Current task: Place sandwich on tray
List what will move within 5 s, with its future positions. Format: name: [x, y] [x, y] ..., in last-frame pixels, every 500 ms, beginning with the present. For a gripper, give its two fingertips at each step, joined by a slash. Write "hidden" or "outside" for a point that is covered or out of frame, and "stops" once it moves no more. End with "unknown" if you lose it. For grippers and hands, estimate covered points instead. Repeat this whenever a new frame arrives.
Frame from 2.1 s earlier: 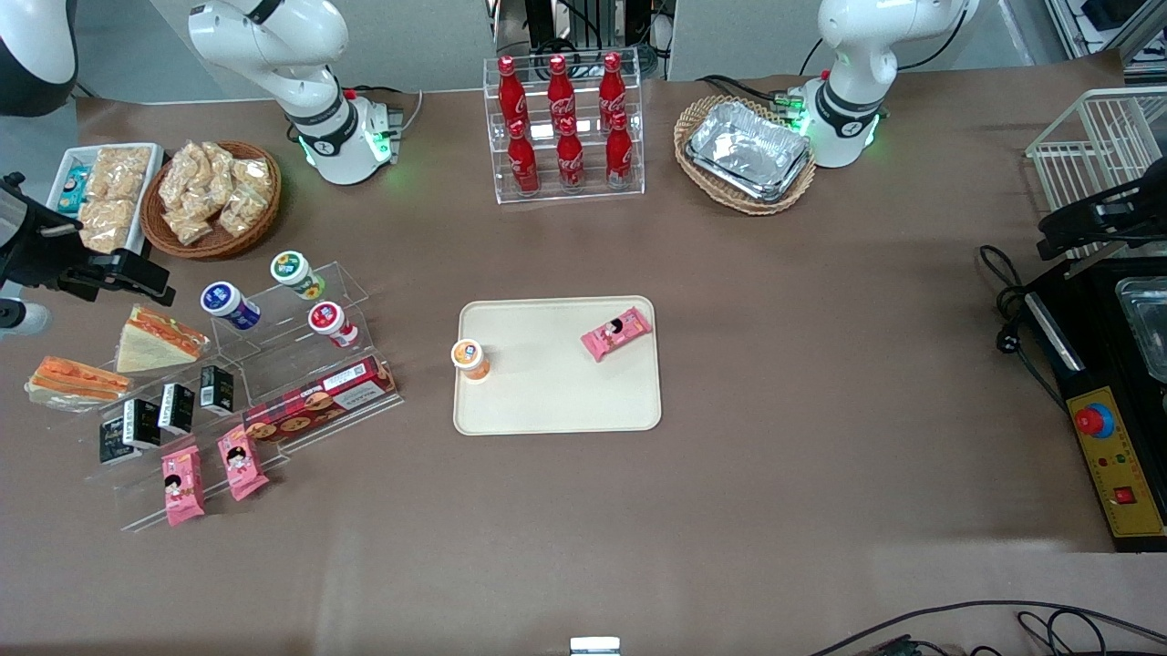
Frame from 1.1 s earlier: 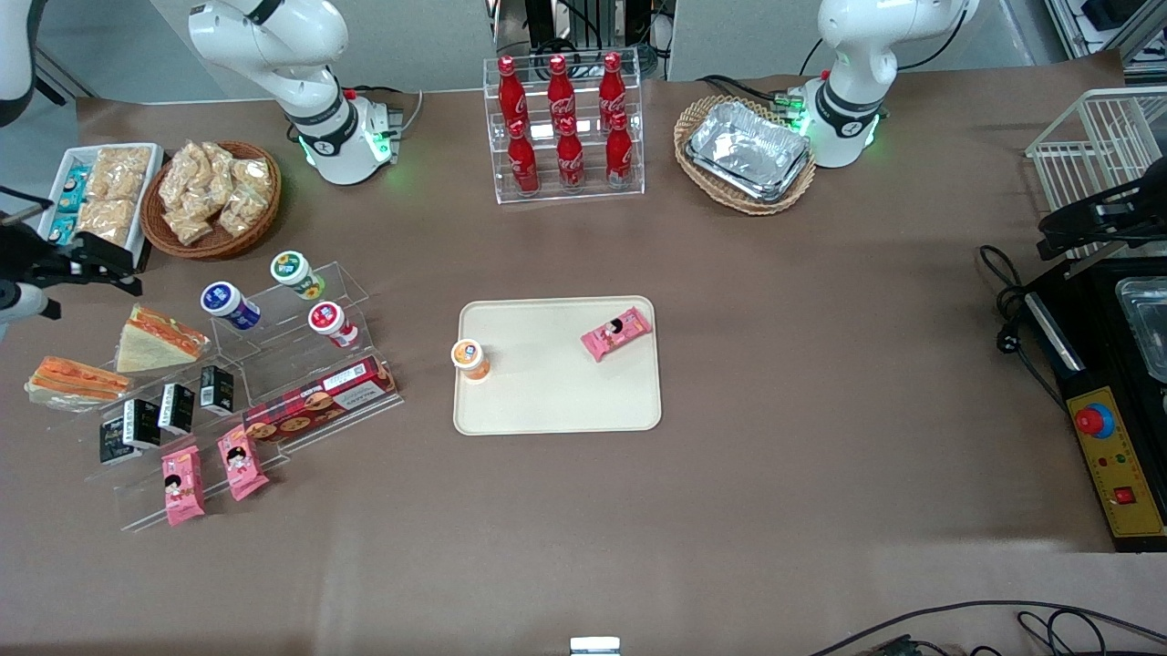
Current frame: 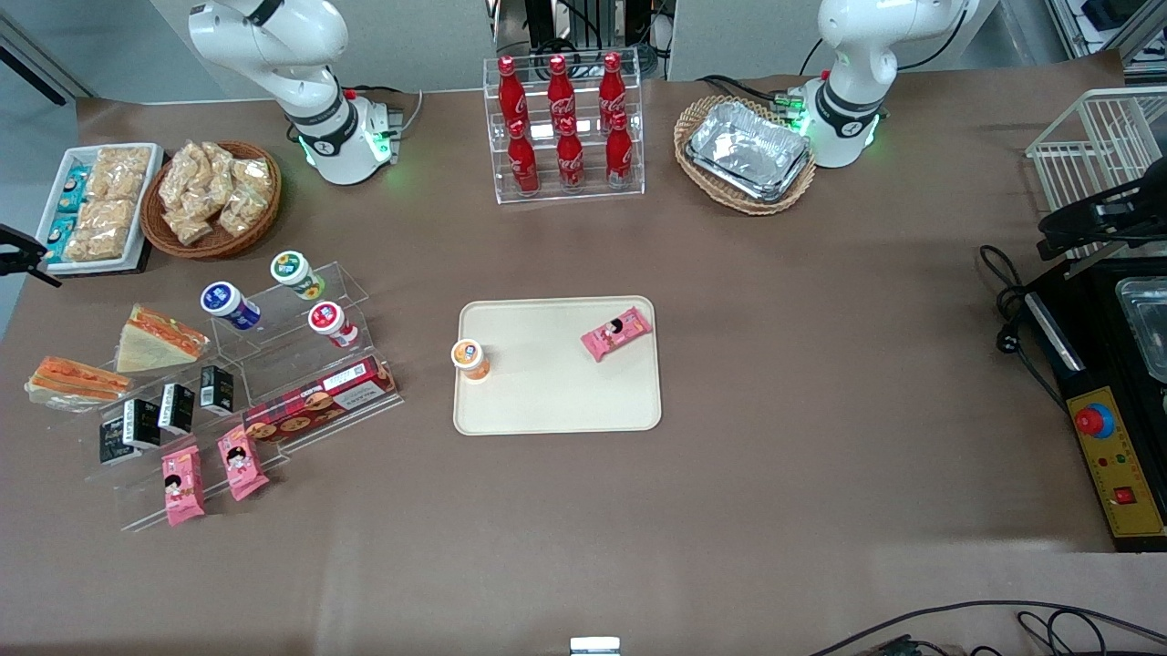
wrapped triangular sandwich: [77, 383] [77, 383] [77, 383] [77, 383] [77, 383] [77, 383] [77, 383] [76, 383] [75, 385] [67, 380] [45, 360]
gripper: outside/[55, 284] outside/[30, 296] outside/[9, 316] outside/[20, 336] outside/[14, 345] outside/[19, 359] [15, 423]/[40, 367] [29, 419]/[53, 366] [45, 405]/[55, 384] [39, 400]/[40, 399] [11, 376]/[11, 376]

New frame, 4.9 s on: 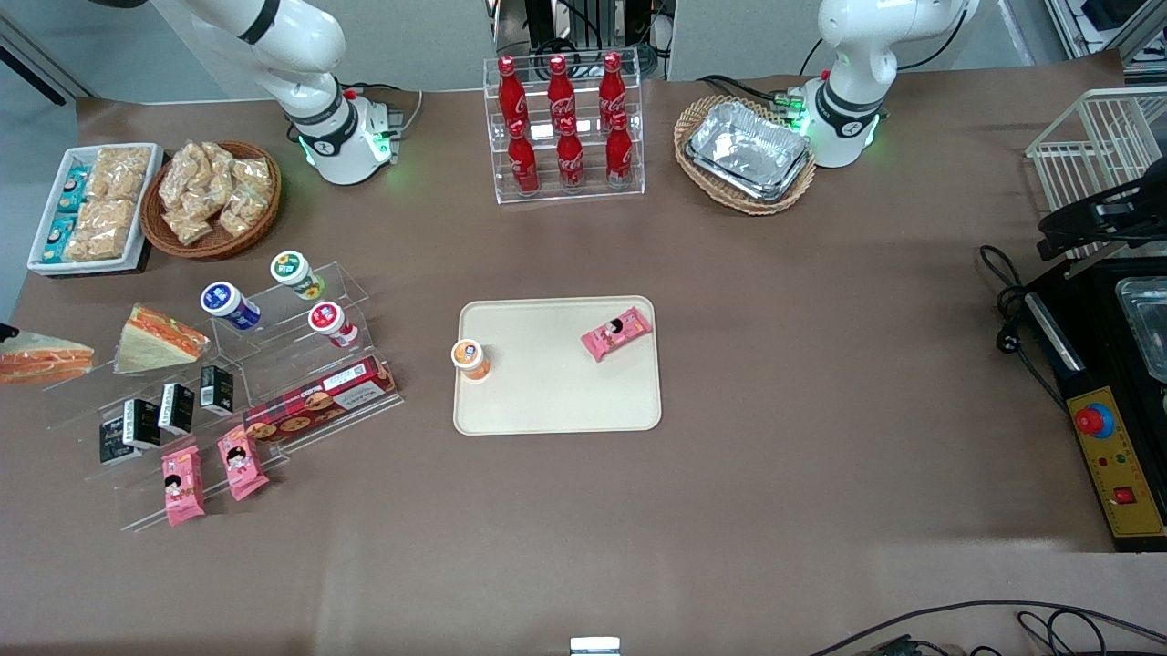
wrapped triangular sandwich: [38, 361] [77, 355] [177, 338] [275, 325] [360, 314] [436, 321] [478, 361] [505, 388] [520, 391] [534, 382] [542, 378]
gripper: [9, 381]/[9, 381] [55, 378]/[55, 378] [150, 360]/[150, 360] [242, 341]/[242, 341] [329, 320]/[329, 320] [413, 310]/[413, 310] [452, 348]/[452, 348] [483, 371]/[483, 371] [510, 374]/[510, 374] [534, 363]/[534, 364] [528, 350]/[537, 380]

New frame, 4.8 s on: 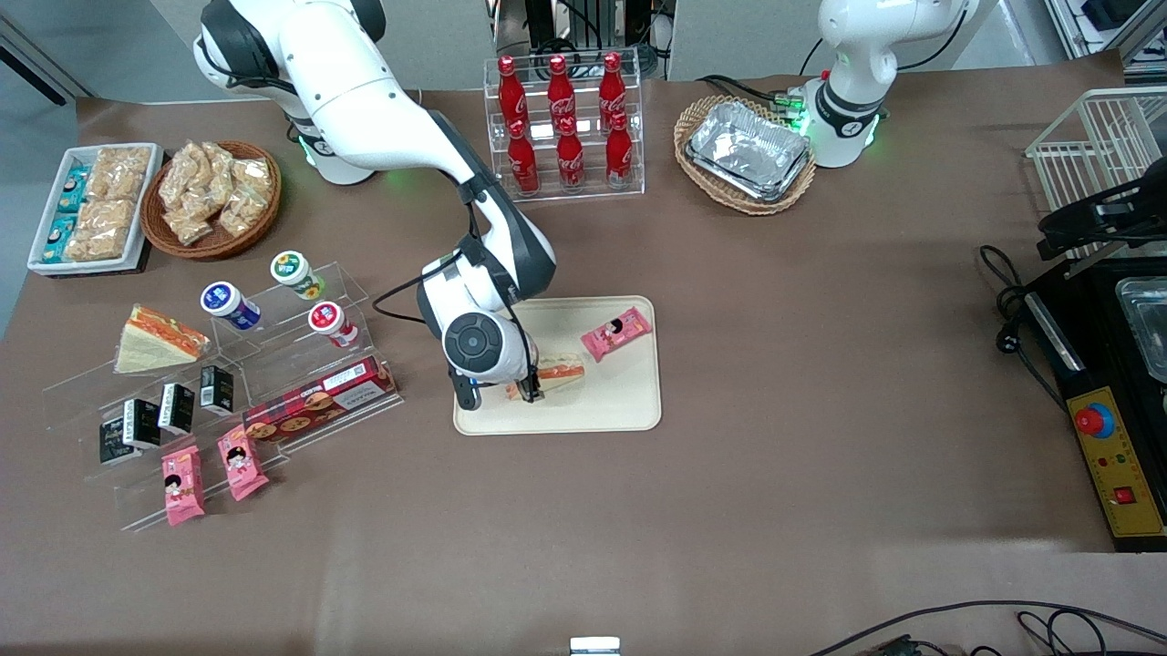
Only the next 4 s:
gripper: [531, 357]/[535, 372] [526, 344]/[538, 389] [524, 337]/[538, 385] [520, 306]/[539, 355] [511, 275]/[539, 323] [481, 230]/[524, 270] [362, 219]/[415, 243] [239, 245]/[304, 248] [100, 290]/[173, 286]

